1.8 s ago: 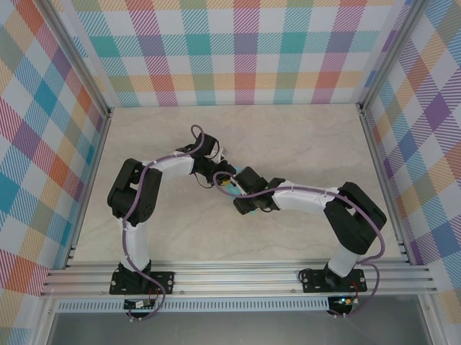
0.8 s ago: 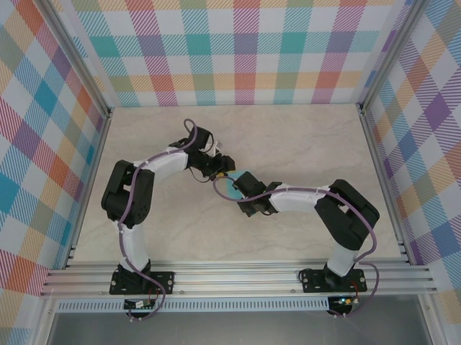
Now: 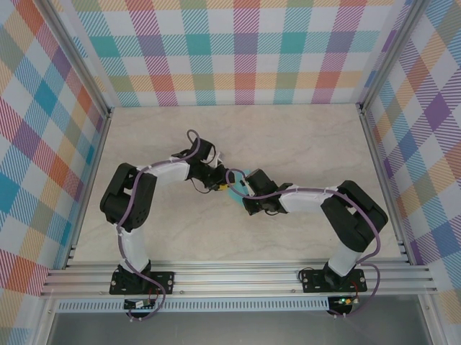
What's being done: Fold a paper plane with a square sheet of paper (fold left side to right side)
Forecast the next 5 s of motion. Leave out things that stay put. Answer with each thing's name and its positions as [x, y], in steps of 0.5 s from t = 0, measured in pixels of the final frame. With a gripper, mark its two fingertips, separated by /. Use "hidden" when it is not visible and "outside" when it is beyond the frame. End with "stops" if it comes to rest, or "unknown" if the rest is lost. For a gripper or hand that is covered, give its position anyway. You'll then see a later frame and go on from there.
robot's left gripper: [231, 186]/[235, 183] [235, 191]/[241, 189] [239, 191]/[245, 188] stops
robot's right gripper: [247, 204]/[249, 203] [247, 204]/[249, 203] [246, 204]/[249, 203] [247, 204]/[252, 202] [252, 194]/[258, 194] [246, 193]/[252, 194] [244, 199]/[249, 200] [245, 200]/[246, 201] [245, 200]/[247, 200] [249, 189]/[253, 190] [246, 183]/[250, 185]

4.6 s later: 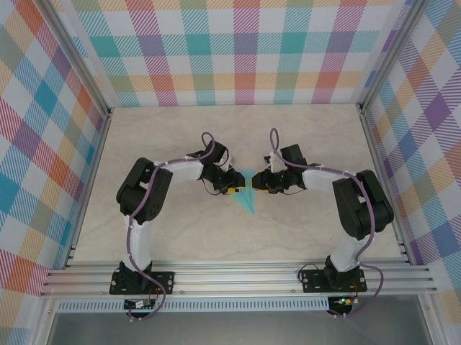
robot's left gripper: [239, 191]/[245, 188] [239, 191]/[245, 188] [239, 191]/[245, 188] [239, 191]/[245, 188] [239, 191]/[245, 188] [236, 190]/[242, 188] [245, 182]/[249, 180] [245, 186]/[248, 185] stops
robot's right gripper: [250, 186]/[254, 188] [247, 185]/[250, 186] [249, 186]/[249, 186] [251, 187]/[251, 187] [251, 188]/[251, 188] [251, 188]/[251, 188] [251, 188]/[251, 188] [252, 188]/[252, 188] [253, 182]/[256, 184] [243, 201]/[246, 202] [246, 207]/[249, 208]

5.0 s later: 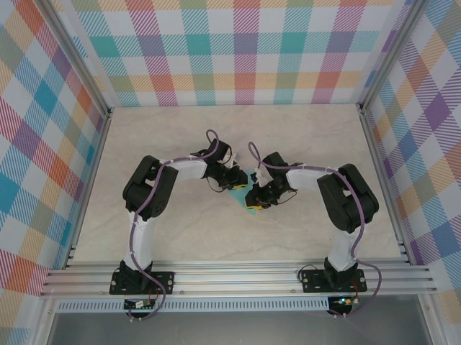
robot's left gripper: [245, 187]/[248, 185] [245, 187]/[248, 186] [245, 188]/[248, 186] [245, 188]/[248, 187] [245, 188]/[248, 187] [245, 188]/[247, 187] [245, 188]/[247, 187] [245, 188]/[247, 187] [242, 186]/[245, 185] [238, 175]/[241, 174] [223, 165]/[227, 163]
robot's right gripper: [246, 207]/[249, 208] [247, 210]/[249, 211] [250, 216]/[253, 216] [246, 207]/[249, 207] [243, 206]/[247, 207] [246, 213]/[249, 214] [250, 218]/[253, 219] [247, 205]/[248, 205] [250, 210]/[250, 210] stops

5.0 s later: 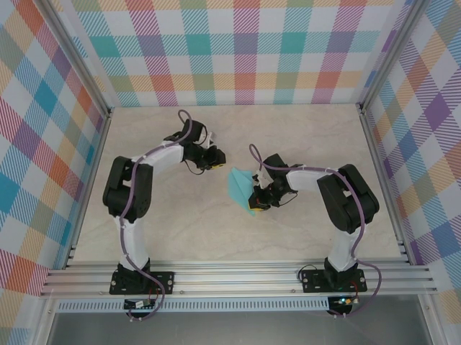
light blue paper: [242, 188] [242, 188] [243, 188] [243, 188] [243, 188] [243, 188] [244, 188] [244, 188] [245, 186] [248, 158] [250, 123]
robot's left gripper: [223, 165]/[226, 163] [242, 192]/[244, 191] [247, 198]/[248, 198] [248, 200]/[249, 199] [247, 197]/[248, 197] [235, 173]/[237, 172] [222, 165]/[228, 162] [232, 178]/[238, 175] [245, 180]/[247, 179] [249, 148]/[249, 148] [249, 109]/[249, 109]
robot's right gripper: [250, 210]/[250, 210] [250, 210]/[250, 210] [250, 210]/[250, 210] [250, 210]/[250, 210] [250, 210]/[250, 210] [250, 209]/[250, 209] [249, 207]/[252, 207] [262, 185]/[275, 188] [262, 190]/[275, 194] [272, 168]/[282, 177] [268, 153]/[270, 158]

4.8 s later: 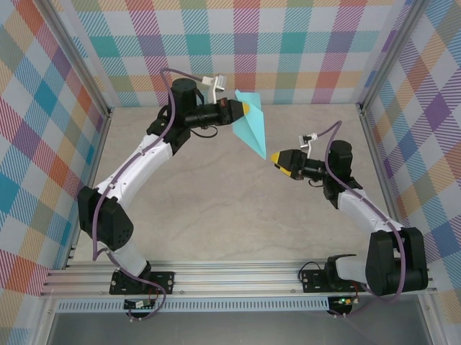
light blue paper: [250, 121] [251, 127] [253, 134] [265, 144] [261, 161] [253, 180] [252, 180] [254, 180] [255, 179] stops
robot's left gripper: [248, 109]/[248, 109] [251, 110]/[251, 110] [252, 122]/[252, 122] [218, 134]/[228, 131] [170, 145]/[187, 141] [171, 148]/[188, 144] [214, 166]/[226, 160] [241, 177]/[251, 172] [250, 175]/[250, 175] stops
robot's right gripper: [271, 158]/[275, 164] [259, 149]/[259, 153] [258, 152]/[259, 153] [267, 156]/[267, 156] [270, 176]/[270, 175] [250, 200]/[259, 189] [262, 187]/[286, 184] [267, 184]/[285, 191] [273, 179]/[284, 185] [270, 171]/[275, 176] [262, 174]/[263, 176]

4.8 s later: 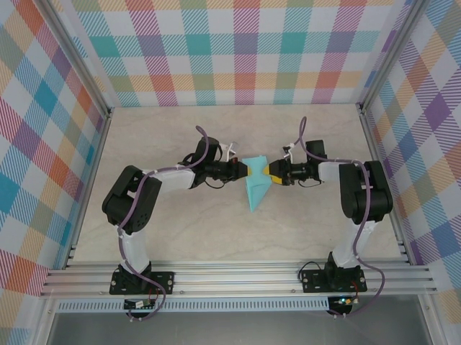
light blue paper: [257, 179] [258, 183] [259, 187] stops
robot's left gripper: [251, 173]/[251, 173] [239, 178]/[247, 175] [244, 188]/[257, 193] [254, 198]/[267, 207] [253, 202]/[260, 207] [253, 203]/[258, 207] [250, 202]/[256, 207] [249, 202]/[257, 208] [251, 204]/[255, 207] stops
robot's right gripper: [263, 172]/[266, 177] [263, 176]/[263, 176] [262, 181]/[262, 181] [263, 183]/[263, 183] [263, 183]/[263, 183] [263, 183]/[263, 183] [263, 184]/[263, 184] [263, 184]/[263, 184] [263, 186]/[263, 186] [267, 178]/[272, 182] [275, 175]/[281, 180]

